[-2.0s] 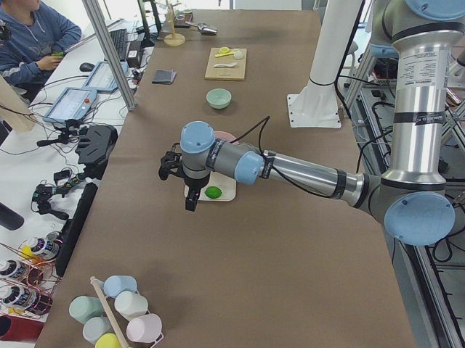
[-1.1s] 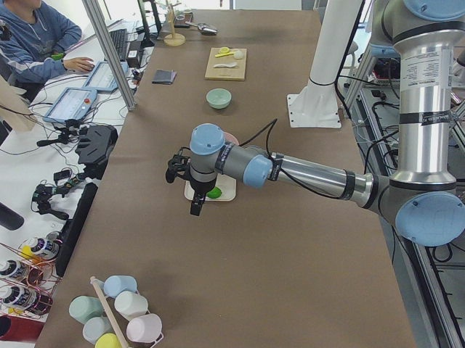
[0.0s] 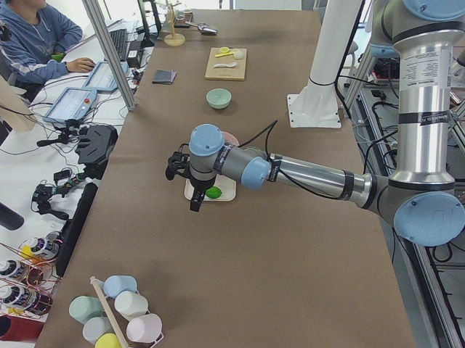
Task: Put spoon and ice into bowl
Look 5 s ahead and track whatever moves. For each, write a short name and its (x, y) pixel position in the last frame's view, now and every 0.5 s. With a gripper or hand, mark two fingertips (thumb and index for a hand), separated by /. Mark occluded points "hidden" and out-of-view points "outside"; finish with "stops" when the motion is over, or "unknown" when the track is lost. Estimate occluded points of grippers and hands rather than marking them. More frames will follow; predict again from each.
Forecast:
robot's left gripper: (197, 207)/(205, 185) (196, 190)/(202, 168) (200, 167)/(204, 148) (203, 148)/(206, 131) (203, 144)/(206, 127) (203, 143)/(206, 127) (203, 142)/(206, 125) (204, 142)/(207, 125) (205, 140)/(208, 124) (207, 140)/(209, 123) (210, 140)/(212, 124)
robot's right gripper: (221, 6)/(221, 1) (219, 10)/(219, 5) (217, 22)/(218, 18) (217, 39)/(219, 35) (220, 57)/(222, 51) (223, 63)/(224, 58) (223, 65)/(224, 61) (222, 65)/(222, 64) (217, 77)/(218, 76) (214, 86)/(215, 85) (210, 88)/(213, 86)

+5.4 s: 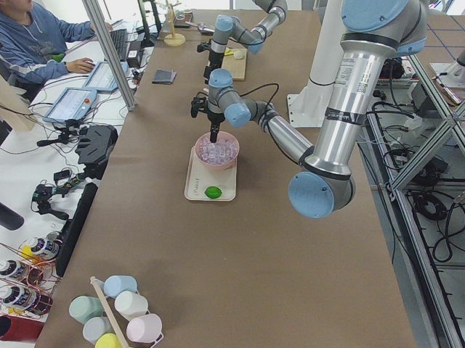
clear ice cube: (211, 157) (211, 157) (211, 157) (211, 157) (211, 157) (211, 157) (211, 157) (213, 154) (209, 130) (206, 109) (208, 106)
hand (person's right) on the left: (87, 62)/(94, 63) (87, 62)/(94, 63) (87, 62)/(94, 63) (87, 62)/(94, 63) (87, 62)/(94, 63) (87, 62)/(94, 63) (87, 62)/(94, 63) (87, 62)/(94, 63) (56, 33)/(62, 31) (29, 8)/(34, 3) (26, 10)/(33, 6)
hand (person's left) on the right: (107, 30)/(113, 29) (102, 37)/(107, 38) (97, 43)/(102, 47) (76, 49)/(78, 54) (50, 54)/(48, 61) (43, 56)/(40, 63) (44, 57)/(39, 63) (45, 57)/(41, 64) outside outside outside
robot's left gripper: (213, 141)/(216, 126) (211, 146)/(216, 133) (210, 150)/(215, 138) (210, 153)/(215, 142) (210, 155)/(215, 143) (210, 157)/(215, 145) (211, 158)/(215, 146) (214, 154)/(217, 145) (208, 134)/(212, 124) (208, 106)/(211, 96) (214, 93)/(217, 83)
robot's right gripper: (207, 82)/(214, 77) (211, 69)/(217, 63) (214, 59)/(218, 53) (214, 53)/(218, 47) (213, 50)/(217, 45) (213, 50)/(217, 44) (213, 48)/(217, 43) (213, 47)/(217, 42) (212, 46)/(216, 41) (211, 36)/(215, 31) (212, 23)/(215, 19)

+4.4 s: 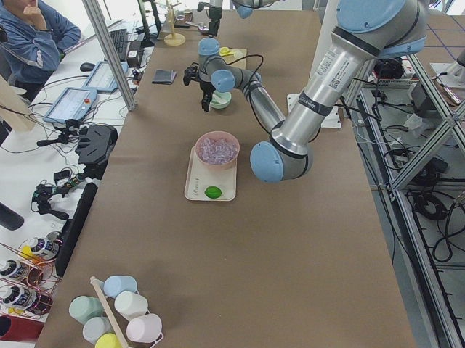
clear ice cube: (206, 110) (208, 107) (210, 103) (212, 100) (214, 101) stops
hand (person's right) on the left: (30, 8)/(35, 3) (26, 10)/(33, 5) (23, 11)/(31, 8) (20, 12)/(30, 10) stops
robot's left gripper: (207, 112)/(210, 102) (213, 93)/(216, 84) (214, 92)/(217, 83) (209, 103)/(214, 90) (193, 129)/(199, 113) (192, 189)/(202, 170) (212, 237)/(220, 214) (216, 234)/(221, 210) (217, 236)/(222, 212) stops
robot's right gripper: (212, 40)/(216, 35) (212, 24)/(214, 19) (212, 23)/(215, 19) (211, 22)/(214, 18) (210, 12)/(212, 8) (215, 0)/outside outside outside (227, 2)/outside stops

